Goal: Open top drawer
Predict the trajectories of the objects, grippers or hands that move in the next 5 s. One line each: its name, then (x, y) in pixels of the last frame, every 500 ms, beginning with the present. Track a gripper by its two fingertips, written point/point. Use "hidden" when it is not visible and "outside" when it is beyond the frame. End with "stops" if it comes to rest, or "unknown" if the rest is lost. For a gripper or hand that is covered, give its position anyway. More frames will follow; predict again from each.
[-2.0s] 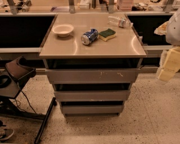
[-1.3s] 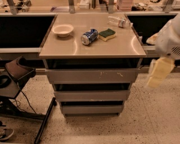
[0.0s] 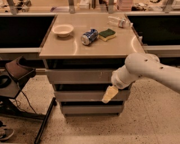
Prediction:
robot gripper: (104, 102)/(112, 73) (108, 93)/(118, 65) (106, 92)/(116, 66) (104, 83)/(115, 61) (104, 82)/(115, 62) (104, 83)/(114, 64) (105, 81)/(114, 65) (107, 77)/(111, 71) (108, 78)/(111, 72) (108, 79)/(112, 73) (108, 79)/(112, 73)

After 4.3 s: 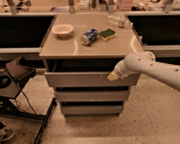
gray top drawer: (93, 71) (93, 71) (93, 71) (93, 72) (93, 73) (93, 73) (93, 74) (93, 75) (93, 75) stops
robot gripper: (108, 78)/(112, 73) (108, 79)/(112, 73) (109, 80)/(113, 73) (109, 80)/(113, 74) (110, 81)/(113, 75) (110, 83)/(113, 76) (110, 84)/(114, 77) (111, 86)/(114, 79) (111, 86)/(114, 79) (112, 88)/(115, 80) (112, 89)/(115, 82)

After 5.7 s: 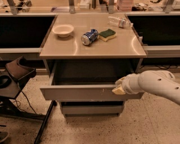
gray top drawer: (93, 77) (93, 77) (93, 78) (93, 79) (93, 79) (93, 80) (93, 80) (93, 81) stops
robot gripper: (112, 91)/(116, 83) (113, 91)/(116, 84) (113, 92)/(116, 84) (113, 93)/(116, 85) (113, 94)/(116, 87) (114, 95)/(117, 87) (114, 96)/(117, 88) (114, 97)/(117, 89) (114, 97)/(118, 89) (114, 98)/(118, 90) (114, 99)/(118, 91)

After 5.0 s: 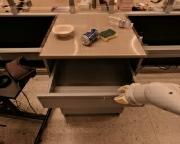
robot gripper: (114, 99)/(118, 91) (115, 100)/(118, 92) (115, 101)/(118, 92) (115, 101)/(118, 93) (115, 102)/(119, 94) (115, 102)/(119, 94) (115, 103)/(119, 94) stops

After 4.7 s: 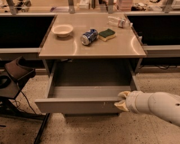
robot gripper: (114, 104)/(118, 95) (114, 104)/(118, 95) (114, 105)/(119, 95) (115, 105)/(119, 96) (115, 106)/(119, 96) (115, 106)/(119, 97) (115, 107)/(120, 98) (116, 108)/(120, 98) (116, 109)/(120, 99) (116, 109)/(120, 99) (116, 110)/(121, 100)

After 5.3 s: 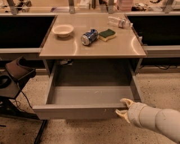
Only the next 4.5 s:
robot gripper: (116, 111)/(121, 101) (116, 111)/(121, 101) (116, 112)/(121, 102) (116, 113)/(121, 103) (117, 114)/(121, 104) (117, 114)/(122, 104) (117, 115)/(122, 105) (117, 115)/(122, 105) (116, 116)/(122, 105) (113, 128)/(131, 100)

